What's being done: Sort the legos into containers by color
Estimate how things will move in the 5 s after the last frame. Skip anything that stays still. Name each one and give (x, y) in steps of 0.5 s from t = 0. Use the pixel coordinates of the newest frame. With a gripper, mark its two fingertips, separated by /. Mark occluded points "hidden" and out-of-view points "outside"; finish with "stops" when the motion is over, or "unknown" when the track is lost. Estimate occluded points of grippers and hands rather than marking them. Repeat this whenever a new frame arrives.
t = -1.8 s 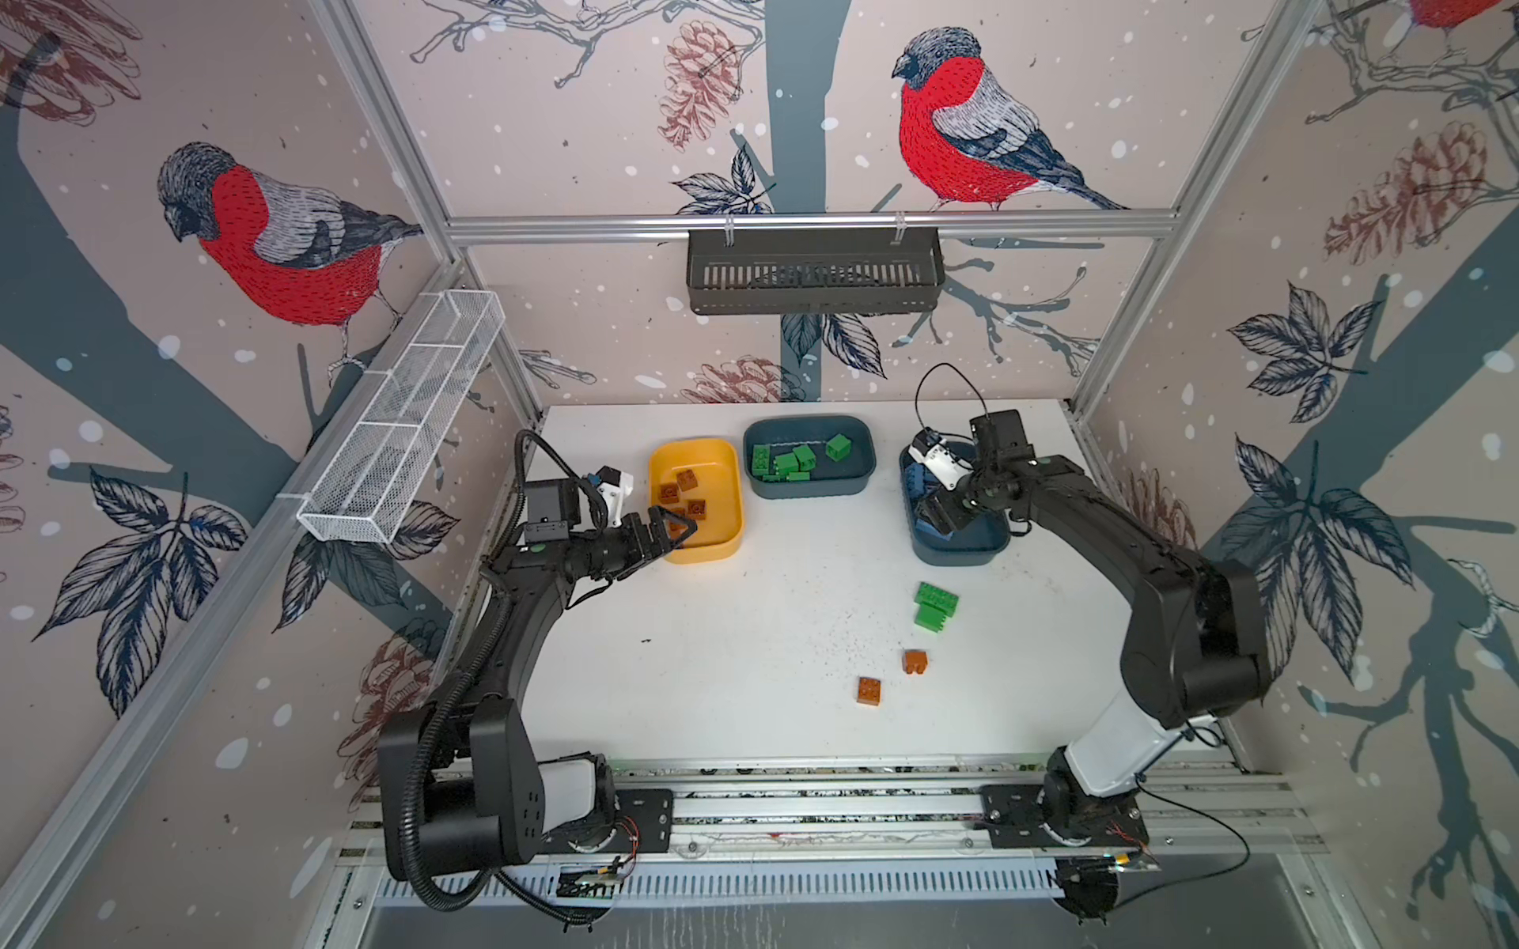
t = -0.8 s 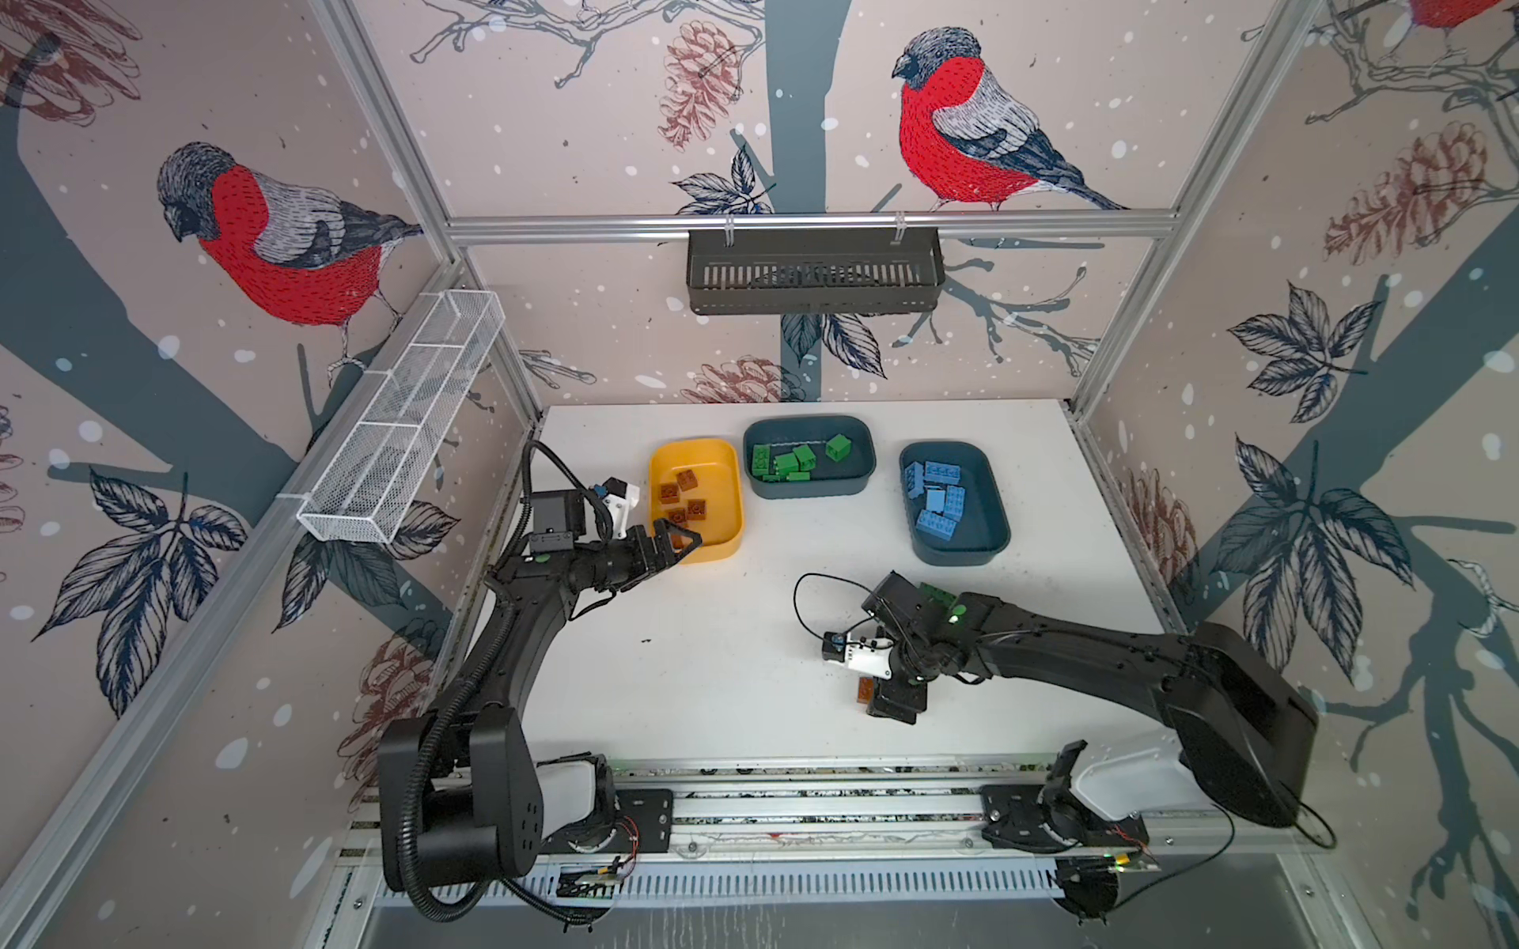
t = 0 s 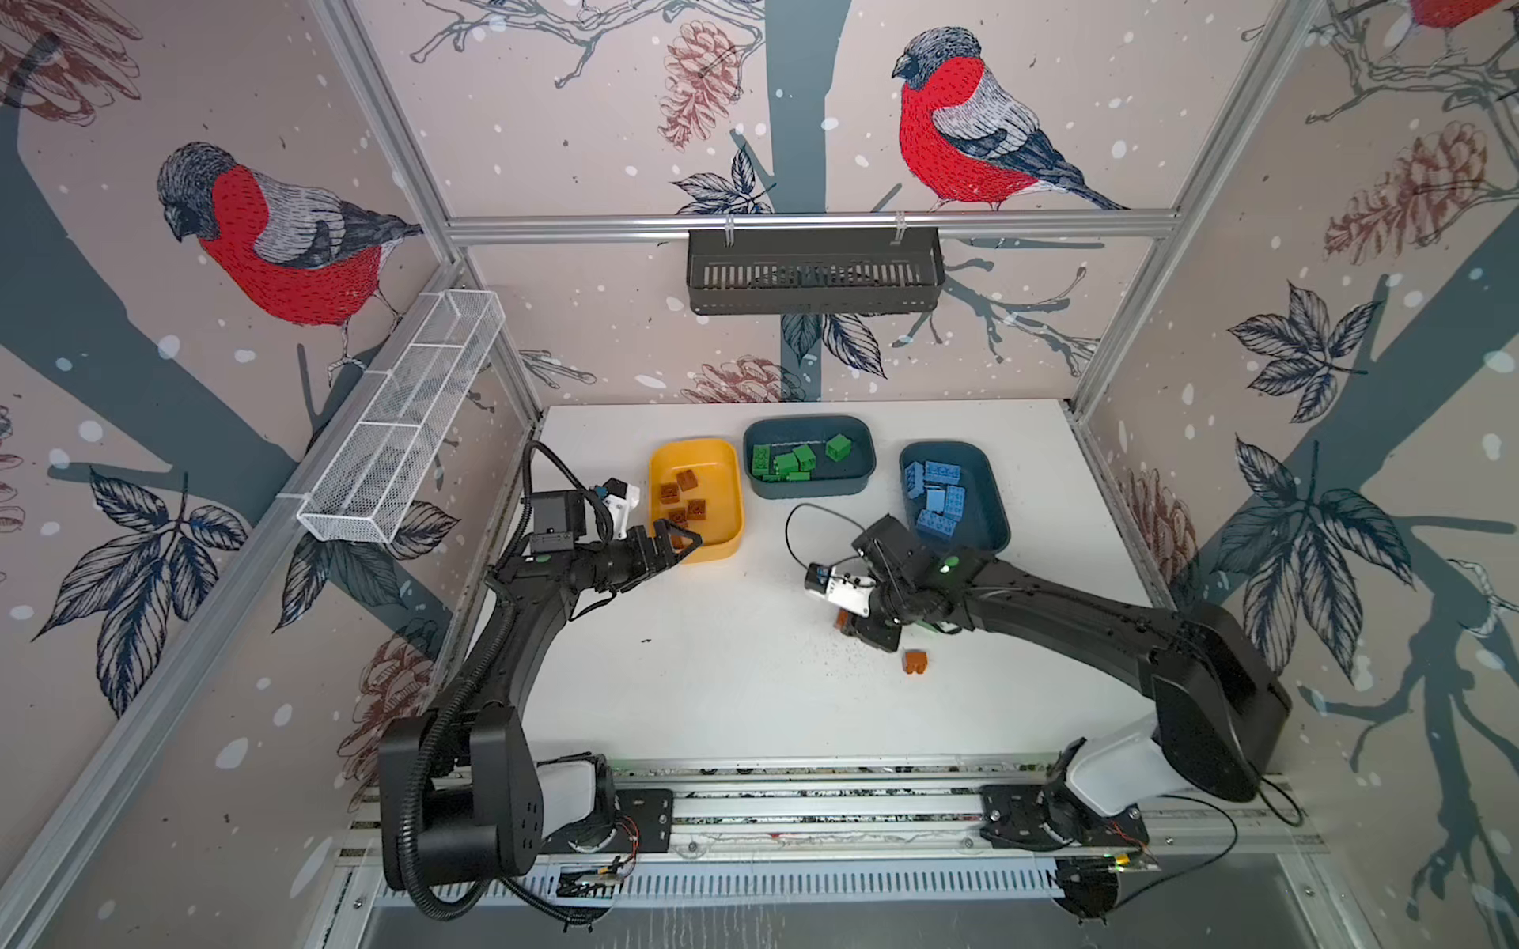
square orange lego brick: (850, 624) (752, 517) (727, 522) (703, 527) stops
small orange lego brick: (914, 660) (914, 660) (914, 660) (914, 660) (914, 660) (914, 660) (855, 598) (771, 531) (727, 515) stops
robot's right gripper: (844, 629)/(849, 610) (740, 522)/(746, 506) (707, 529)/(721, 496) (804, 565)/(821, 527) (904, 651)/(917, 606) (912, 675)/(917, 640) (891, 642)/(893, 627) (758, 535)/(762, 522) (707, 512)/(713, 498) (743, 506)/(762, 471) (868, 568)/(889, 534)

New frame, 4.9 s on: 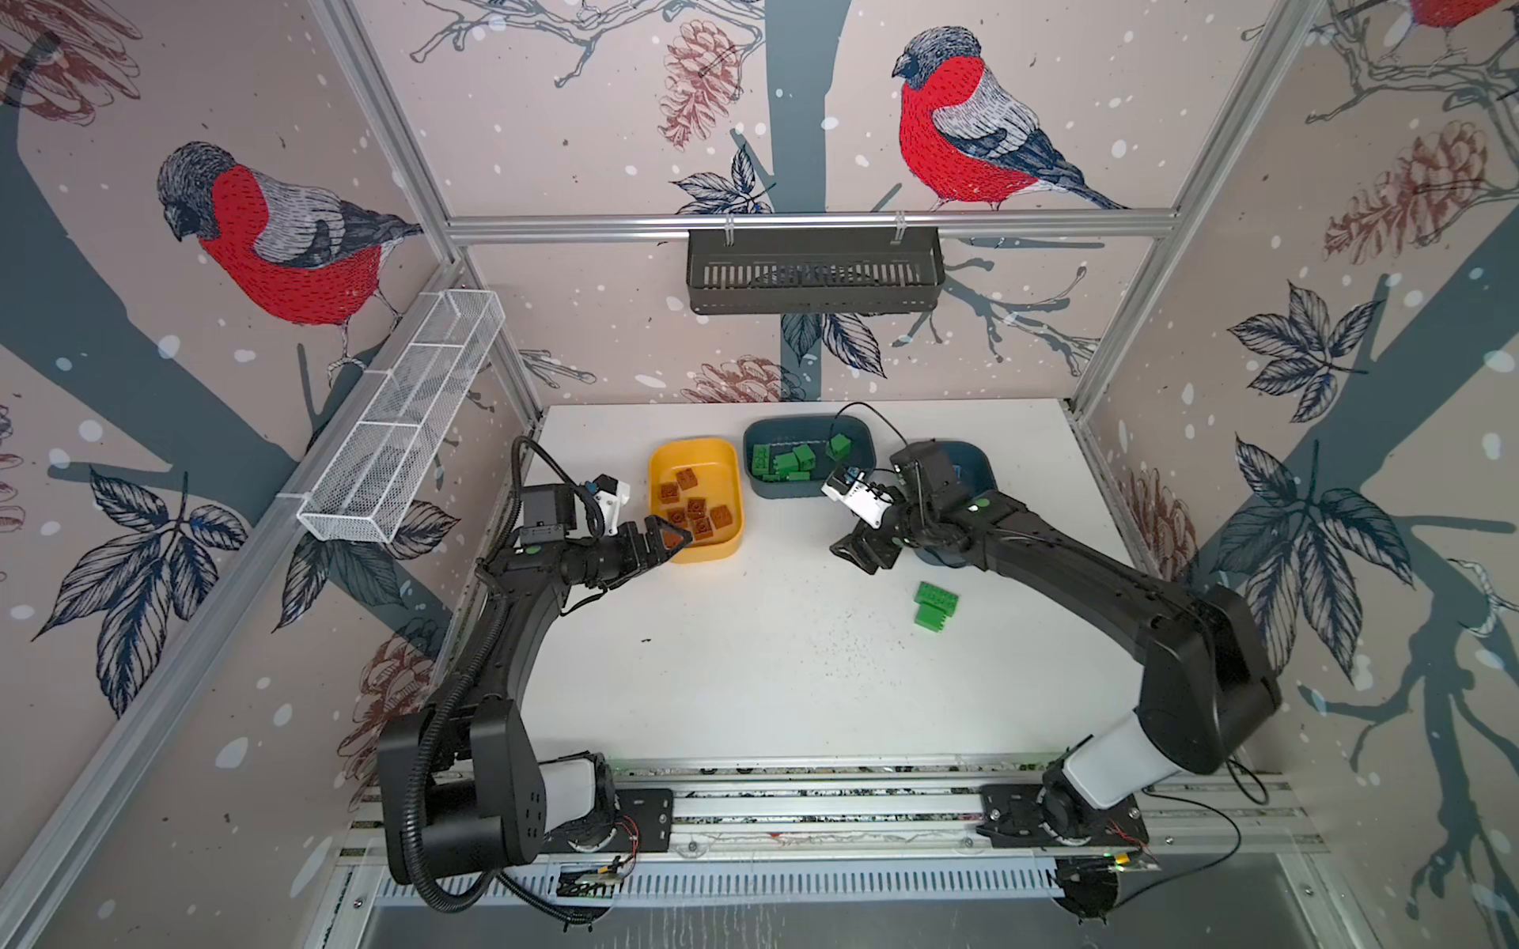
small green lego brick: (930, 617) (930, 617) (930, 617) (930, 617) (930, 617) (930, 617) (930, 617) (928, 616) (911, 595) (879, 545) (847, 495)
robot's right gripper: (835, 551)/(856, 515) (919, 617)/(936, 590) (921, 641)/(937, 616) (921, 638)/(936, 613) (918, 634)/(931, 611) (917, 639)/(930, 616) (926, 631)/(941, 607) (924, 632)/(933, 615) (901, 598)/(911, 583) (824, 497)/(834, 484) (820, 465)/(832, 453)

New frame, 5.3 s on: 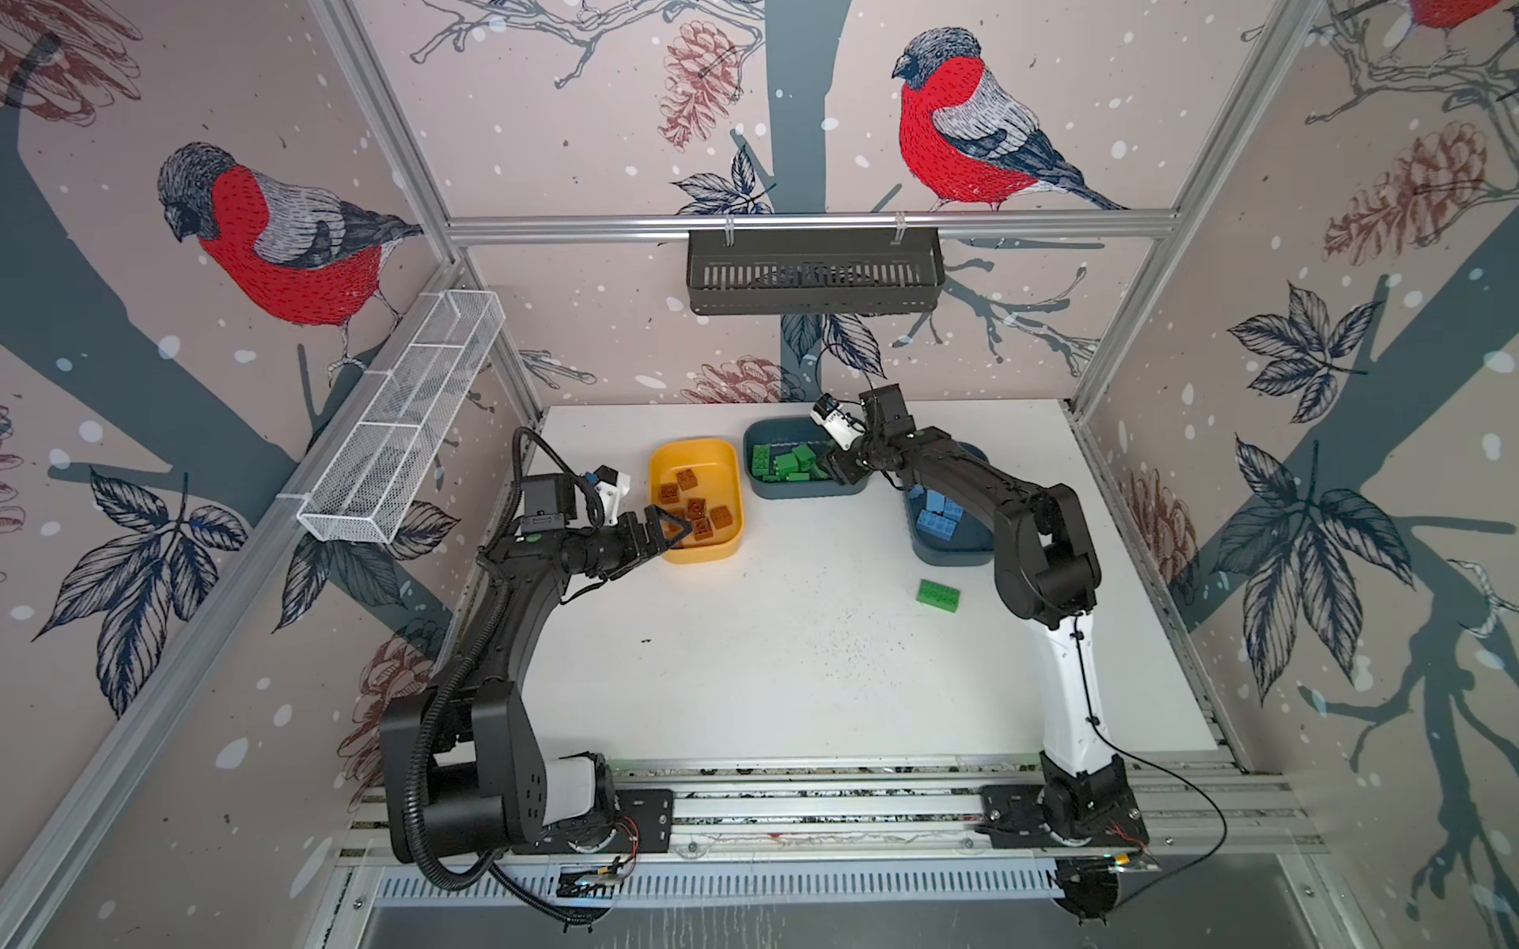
long green lego brick: (938, 595) (938, 595) (938, 595) (938, 595) (935, 591) (878, 543) (850, 451) (838, 444) stops
robot's left gripper: (655, 547)/(689, 527) (662, 548)/(696, 529) (677, 547)/(712, 529) (679, 546)/(714, 528) (677, 549)/(713, 530) (678, 542)/(713, 524) (681, 518)/(716, 501) (681, 519)/(716, 502) (649, 507)/(693, 494) (586, 540)/(640, 531) (583, 532)/(638, 526)
robot's right gripper: (818, 464)/(839, 444) (864, 518)/(889, 490) (932, 603)/(957, 569) (936, 613)/(957, 583) (932, 602)/(942, 588) (873, 553)/(882, 539) (851, 465)/(863, 455) (838, 453)/(851, 440) (870, 454)/(902, 429) (973, 505)/(1027, 503) (1011, 533)/(1069, 542)

